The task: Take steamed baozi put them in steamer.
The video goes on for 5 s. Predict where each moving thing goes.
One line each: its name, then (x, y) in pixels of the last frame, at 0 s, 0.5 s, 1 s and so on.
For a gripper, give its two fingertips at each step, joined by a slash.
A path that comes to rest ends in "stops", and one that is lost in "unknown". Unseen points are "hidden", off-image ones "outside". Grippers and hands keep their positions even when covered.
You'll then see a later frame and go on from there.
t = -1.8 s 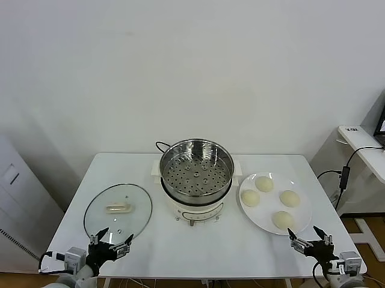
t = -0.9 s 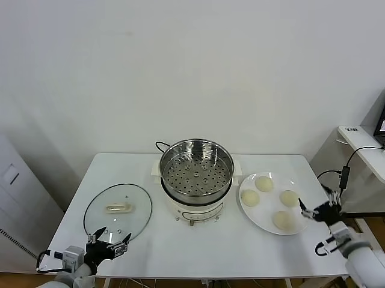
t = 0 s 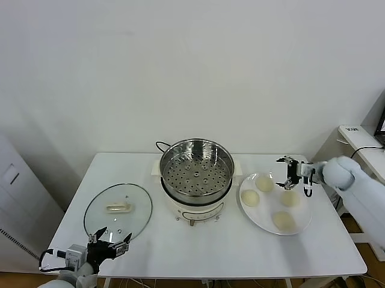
white steamed bun: (264, 184) (264, 183) (264, 183) (263, 183) (265, 170) (245, 142) (215, 139) (205, 152) (200, 160) stops
robot's right gripper: (277, 162)/(276, 183) (270, 168)/(275, 187) (265, 172)/(270, 190) (263, 178)/(266, 190) (264, 166)/(268, 176) (240, 133)/(247, 143) (209, 138)/(221, 144) (200, 153)/(211, 156) (194, 160)/(206, 163) (190, 159)/(210, 164) (206, 146)/(227, 154)

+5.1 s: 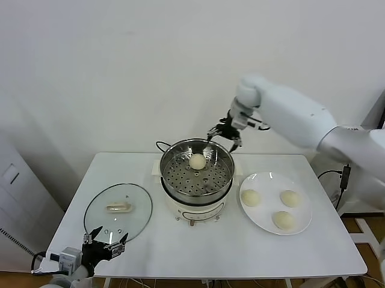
white steamed bun: (250, 198) (250, 198) (250, 198) (250, 198) (250, 198) (250, 198) (257, 185) (259, 162) (230, 150) (198, 156) (182, 165)
robot's right gripper: (213, 144)/(234, 154) (250, 148)/(265, 166) (255, 167)/(264, 186) (252, 182)/(259, 201) (250, 188)/(257, 206) (250, 193)/(254, 204) (257, 182)/(261, 192) (261, 156)/(266, 167) (230, 145)/(232, 156) (198, 152)/(198, 163) (185, 162)/(184, 172)

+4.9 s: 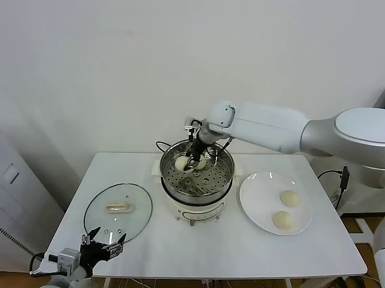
white steamed bun: (183, 164) (177, 170) stops
white steamed bun: (283, 220) (283, 220) (283, 220) (283, 220) (283, 220) (283, 220) (283, 220) (282, 212) (279, 199) (277, 187) (250, 157)
robot's right gripper: (187, 161)/(186, 171) (181, 166)/(179, 177) (185, 159)/(182, 177) (230, 146)/(232, 165) (279, 166)/(286, 187) (284, 186)/(294, 207) (281, 201)/(292, 222) (279, 210)/(289, 228) (281, 217)/(287, 227) (277, 189)/(283, 199) (247, 150)/(254, 159)

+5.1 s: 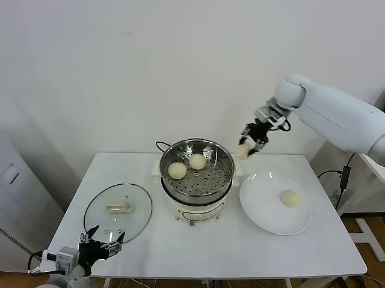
white steamed bun: (244, 151) (207, 158) (199, 175) (197, 186) stops
robot's right gripper: (238, 147)/(246, 156) (201, 158)/(212, 164) (193, 177)/(205, 179) (192, 189)/(203, 190) (186, 184)/(208, 187) (206, 158)/(228, 165) (264, 148)/(280, 164) (288, 166)/(300, 185) (292, 182)/(303, 200) (290, 189)/(299, 207) (289, 194)/(294, 204)

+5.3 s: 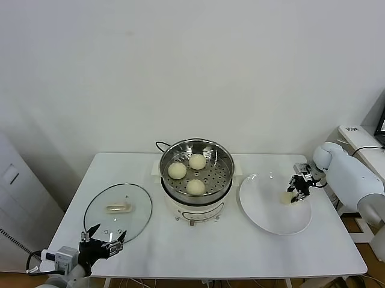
white steamed bun: (289, 197) (272, 178) (255, 158) (241, 155) (229, 162) (217, 170) (214, 172) stops
robot's left gripper: (99, 228)/(124, 234) (98, 228)/(123, 233) (100, 227)/(124, 233) (100, 227)/(125, 233) (99, 227)/(123, 233) (98, 227)/(123, 233) (98, 227)/(123, 233) (97, 226)/(122, 231) (98, 221)/(123, 226) (94, 216)/(119, 222) (84, 209)/(107, 222)
robot's right gripper: (289, 194)/(292, 202) (281, 170)/(284, 178) (259, 150)/(261, 158) (236, 148)/(236, 156) (221, 156)/(221, 165) (217, 166)/(217, 175) (217, 166)/(216, 180) (220, 148)/(214, 166) (235, 122)/(223, 136) (273, 128)/(254, 136) (306, 167)/(285, 169)

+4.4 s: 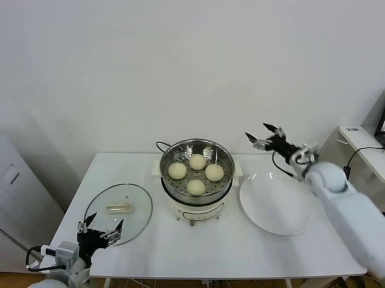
glass lid with cream handle: (118, 214) (118, 214) (118, 214) (118, 214) (118, 214) (118, 214) (115, 210) (113, 199) (117, 181) (130, 169) (159, 164)
robot's left gripper: (96, 217)/(121, 223) (85, 211)/(109, 222) (95, 206)/(109, 222) (110, 204)/(115, 219) (114, 198)/(115, 212) (113, 191)/(115, 204) (114, 193)/(115, 199) (106, 183)/(106, 184) (102, 160)/(103, 161) (121, 148)/(122, 149) (152, 144)/(152, 146)
robot's right gripper: (264, 122)/(247, 130) (301, 162)/(281, 164) (312, 183)/(290, 184) (313, 191)/(291, 191) (313, 193)/(291, 193) (312, 194)/(290, 195) (314, 195)/(292, 195) (315, 194)/(293, 195) (314, 192)/(291, 193) stops

